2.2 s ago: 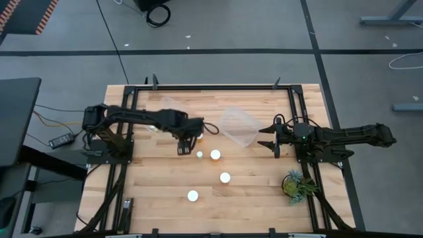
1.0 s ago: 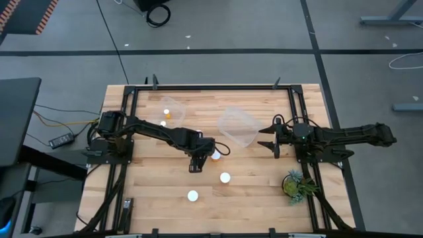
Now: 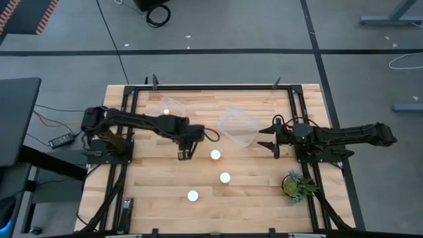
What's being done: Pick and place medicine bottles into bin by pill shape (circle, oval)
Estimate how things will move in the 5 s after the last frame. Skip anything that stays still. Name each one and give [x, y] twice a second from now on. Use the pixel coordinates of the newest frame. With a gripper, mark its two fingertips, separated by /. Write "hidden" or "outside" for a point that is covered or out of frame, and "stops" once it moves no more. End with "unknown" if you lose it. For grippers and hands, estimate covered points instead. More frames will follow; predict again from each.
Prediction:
robot's left gripper: [189, 140]/[190, 144] [181, 116]/[182, 121] [178, 102]/[180, 106] [177, 109]/[179, 113] [177, 108]/[179, 112] [174, 113]/[176, 117] [174, 110]/[178, 116] [184, 112]/[187, 118] [187, 127]/[188, 131] [183, 122]/[184, 125] [181, 128]/[181, 131]

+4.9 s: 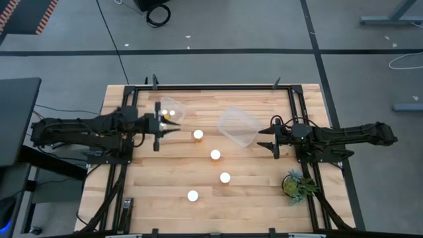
robot's left gripper: [180, 124]/[180, 127] [172, 130]/[172, 134] [162, 130]/[162, 133] stops
robot's right gripper: [257, 143]/[258, 133] [258, 137]/[257, 129] [247, 132]/[248, 126] [224, 148]/[225, 137] [214, 156]/[216, 143] [211, 160]/[213, 147] [213, 160]/[215, 147] [213, 160]/[216, 148] [213, 159]/[216, 149] [213, 158]/[216, 150] [213, 154]/[216, 145]

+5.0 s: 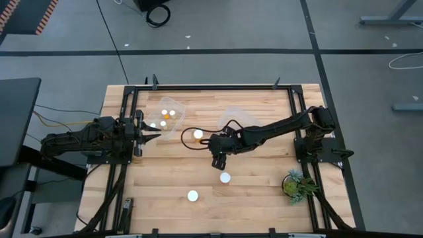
robot's right gripper: [213, 154]/[216, 145] [215, 139]/[218, 129] [217, 126]/[222, 117] [221, 120]/[226, 111] [227, 113]/[233, 104] [229, 114]/[234, 106] [230, 118]/[235, 110] [226, 123]/[230, 115] [227, 124]/[232, 116] [230, 121]/[235, 114] [231, 120]/[237, 114]

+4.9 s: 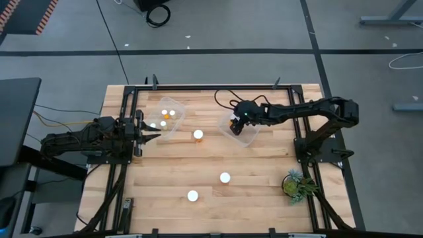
robot's right gripper: [231, 121]/[237, 115] [229, 120]/[236, 112] [217, 122]/[223, 113] [198, 137]/[203, 126] [192, 137]/[196, 127] [193, 140]/[197, 130] [195, 139]/[198, 131] [202, 131]/[206, 122] [219, 128]/[223, 118] [234, 129]/[240, 121] [239, 128]/[245, 123]

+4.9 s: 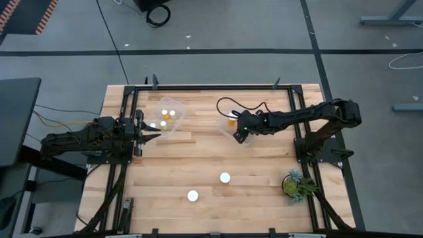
large white-capped amber pill bottle: [225, 178] [225, 178] [225, 178] [225, 178] [225, 178] [225, 178] [225, 178] [225, 178] [225, 178] [225, 168] [224, 148]
robot's right gripper: [238, 129]/[245, 123] [235, 128]/[243, 121] [222, 136]/[230, 126] [219, 163]/[226, 153] [221, 175]/[227, 163] [220, 181]/[225, 167] [221, 184]/[224, 170] [222, 185]/[224, 172] [223, 183]/[226, 172] [223, 175]/[226, 165] [221, 152]/[225, 142]

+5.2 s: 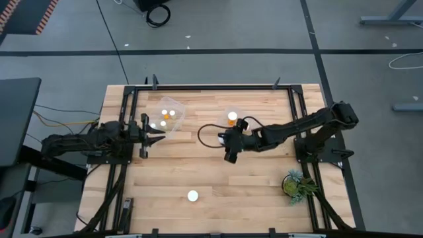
large white-capped amber pill bottle: [223, 139] [229, 129] hidden hidden [233, 128] [233, 128] hidden hidden [233, 128] stops
robot's right gripper: [221, 144]/[225, 134] [226, 135]/[230, 126] [228, 126]/[233, 118] [231, 128]/[236, 121] [230, 130]/[235, 123] [229, 130]/[234, 121] [221, 130]/[226, 121] [210, 150]/[213, 139] [188, 175]/[190, 163] [183, 195]/[183, 182] [187, 200]/[187, 187]

